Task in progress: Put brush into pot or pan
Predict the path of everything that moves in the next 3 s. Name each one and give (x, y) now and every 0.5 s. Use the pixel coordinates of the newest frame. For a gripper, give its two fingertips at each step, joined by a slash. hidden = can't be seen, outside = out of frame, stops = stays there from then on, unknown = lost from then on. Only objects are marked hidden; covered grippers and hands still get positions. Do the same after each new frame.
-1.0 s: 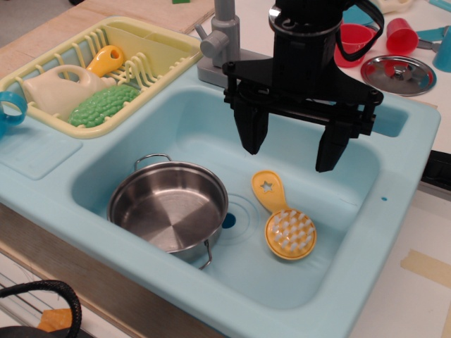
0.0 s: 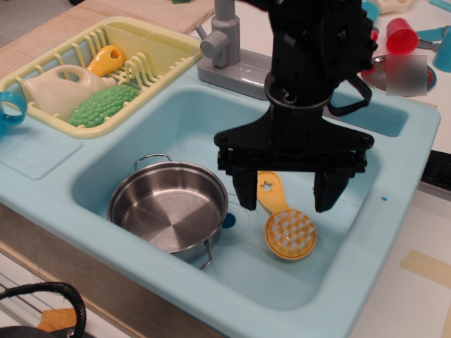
yellow scrub brush: (284, 217) (283, 217) (282, 217) (288, 211) (284, 196) (234, 173) (184, 150)
black robot gripper: (249, 209)/(321, 211) (254, 224)/(324, 222) (256, 242)/(322, 237) (267, 237)/(324, 234) (260, 220)/(322, 220) (210, 199)/(272, 196) (161, 177)/(223, 173)

